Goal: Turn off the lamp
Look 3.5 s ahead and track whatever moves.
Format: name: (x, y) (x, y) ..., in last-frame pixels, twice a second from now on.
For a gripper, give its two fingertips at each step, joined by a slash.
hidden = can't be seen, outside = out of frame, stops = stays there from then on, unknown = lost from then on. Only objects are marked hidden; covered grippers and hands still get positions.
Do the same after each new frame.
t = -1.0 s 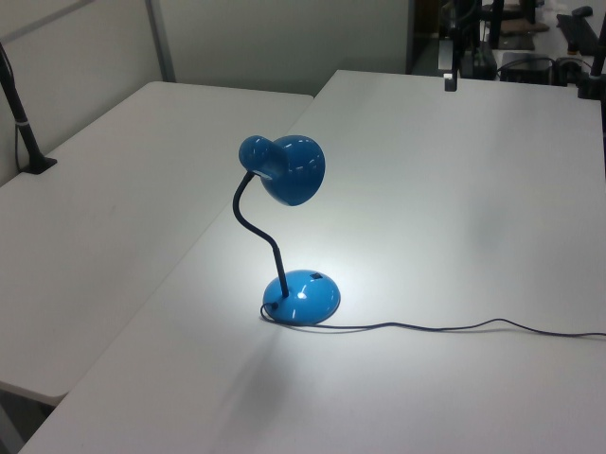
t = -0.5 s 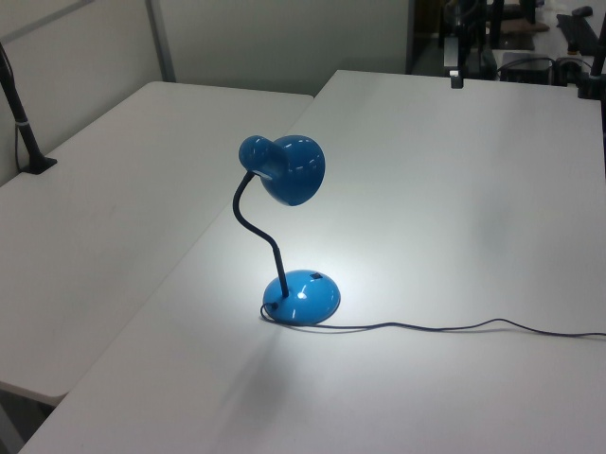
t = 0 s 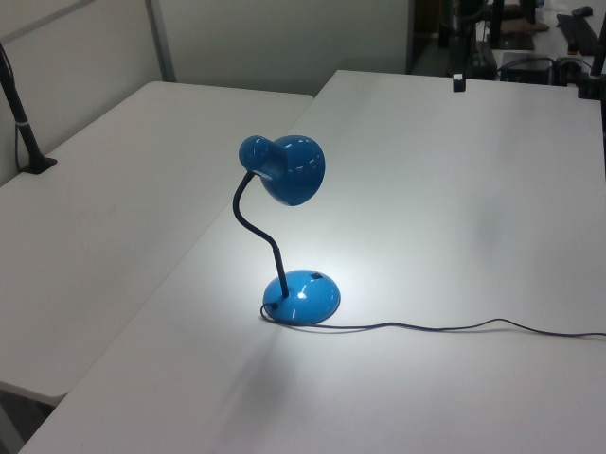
gripper: (468, 76)/(461, 92) (453, 112)/(456, 119) (384, 176)/(384, 176) (353, 229)/(353, 229) (331, 261)/(331, 261) (323, 275)/(324, 275) (316, 280)/(316, 280) (321, 273)/(321, 273)

